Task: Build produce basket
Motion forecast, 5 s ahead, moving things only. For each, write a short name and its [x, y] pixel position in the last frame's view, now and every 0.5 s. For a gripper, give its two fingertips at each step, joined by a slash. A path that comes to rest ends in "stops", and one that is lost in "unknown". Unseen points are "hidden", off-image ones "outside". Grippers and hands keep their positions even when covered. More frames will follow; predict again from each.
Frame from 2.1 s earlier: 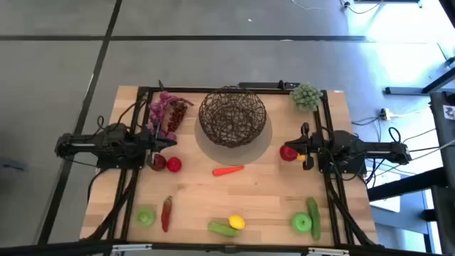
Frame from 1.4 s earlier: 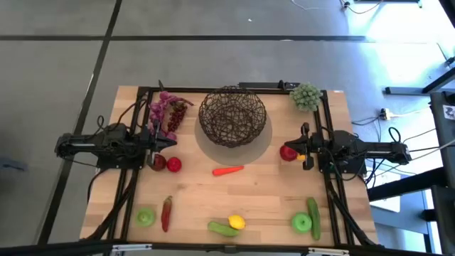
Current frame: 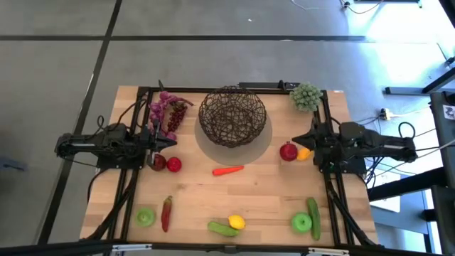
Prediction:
robot's right gripper: [292, 139]/[292, 139] [294, 137]/[294, 137] [293, 142]/[293, 142] [292, 146]/[293, 145] [288, 148]/[296, 146] [283, 148]/[293, 144] [283, 151]/[293, 149] [278, 146]/[288, 147] [276, 144]/[288, 146] [275, 145]/[289, 146] [279, 150]/[296, 152]

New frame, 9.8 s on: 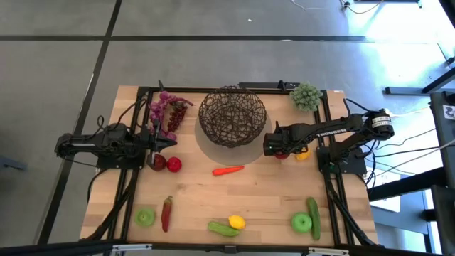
red pomegranate: [282, 150] [282, 150] [282, 149] [281, 149] [277, 142] [267, 128] [253, 100] [239, 99] [236, 105] stops
robot's left gripper: [177, 143]/[177, 143] [177, 143]/[177, 143] [177, 143]/[177, 143] [175, 138]/[175, 138] [175, 139]/[175, 139] [174, 132]/[174, 132] [179, 127]/[179, 127] [179, 122]/[179, 122] stops
robot's right gripper: [273, 152]/[289, 151] [274, 152]/[289, 151] [274, 151]/[290, 150] [274, 151]/[289, 150] [270, 144]/[285, 142] [266, 131]/[283, 127] [246, 106]/[261, 99] [232, 104]/[245, 98] [230, 113]/[242, 107] [229, 115]/[241, 109] [226, 115]/[239, 109]

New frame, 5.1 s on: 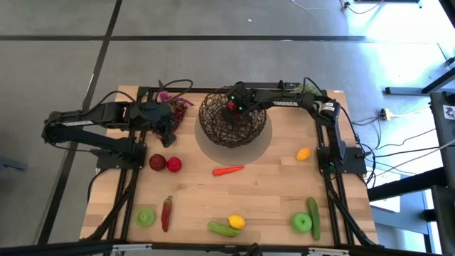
red pomegranate: [233, 105] [232, 106] [232, 107] [231, 107] [231, 108] [231, 109] [228, 107] [226, 107] stops
robot's right gripper: [225, 115]/[239, 110] [225, 114]/[239, 110] [222, 113]/[236, 107] [223, 113]/[236, 107] [222, 112]/[237, 108] [223, 114]/[237, 108] [220, 114]/[234, 107] [219, 111]/[232, 106] stops

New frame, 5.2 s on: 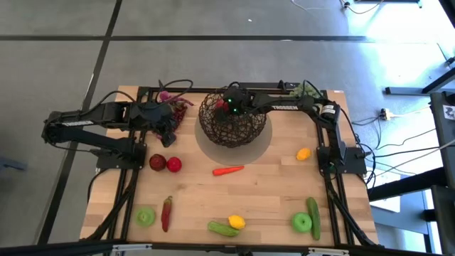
red pomegranate: [223, 107] [224, 111] [222, 113] [220, 118] [219, 118] [219, 120] [218, 121] [219, 122] [220, 121] [219, 122] [219, 127]
robot's left gripper: [179, 122]/[179, 122] [179, 122]/[179, 122] [179, 122]/[179, 122] [179, 122]/[179, 122] [179, 122]/[179, 122] [192, 117]/[192, 117] [206, 115]/[206, 115] [216, 115]/[216, 115] [216, 118]/[216, 118] [220, 116]/[220, 116] [218, 120]/[218, 120]
robot's right gripper: [217, 112]/[231, 107] [217, 112]/[231, 106] [215, 119]/[228, 111] [217, 126]/[223, 112] [216, 125]/[224, 113] [215, 131]/[220, 117] [216, 129]/[220, 114] stops

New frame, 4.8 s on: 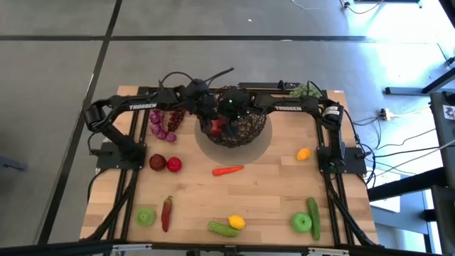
robot's left gripper: [219, 118]/[219, 118] [218, 119]/[218, 119] [209, 117]/[209, 117] [195, 128]/[195, 128] [186, 135]/[186, 136] [188, 138]/[188, 138] [191, 137]/[191, 137] [191, 136]/[191, 136] [191, 137]/[191, 137] [189, 152]/[189, 152] [187, 158]/[187, 158]
robot's right gripper: [218, 128]/[220, 112] [220, 127]/[223, 112] [232, 124]/[234, 107] [254, 135]/[256, 116] [289, 151]/[291, 131] [306, 158]/[304, 138] [306, 159]/[300, 142] [296, 158]/[295, 140] [275, 180]/[275, 161] [250, 199]/[256, 182] [235, 220]/[242, 202]

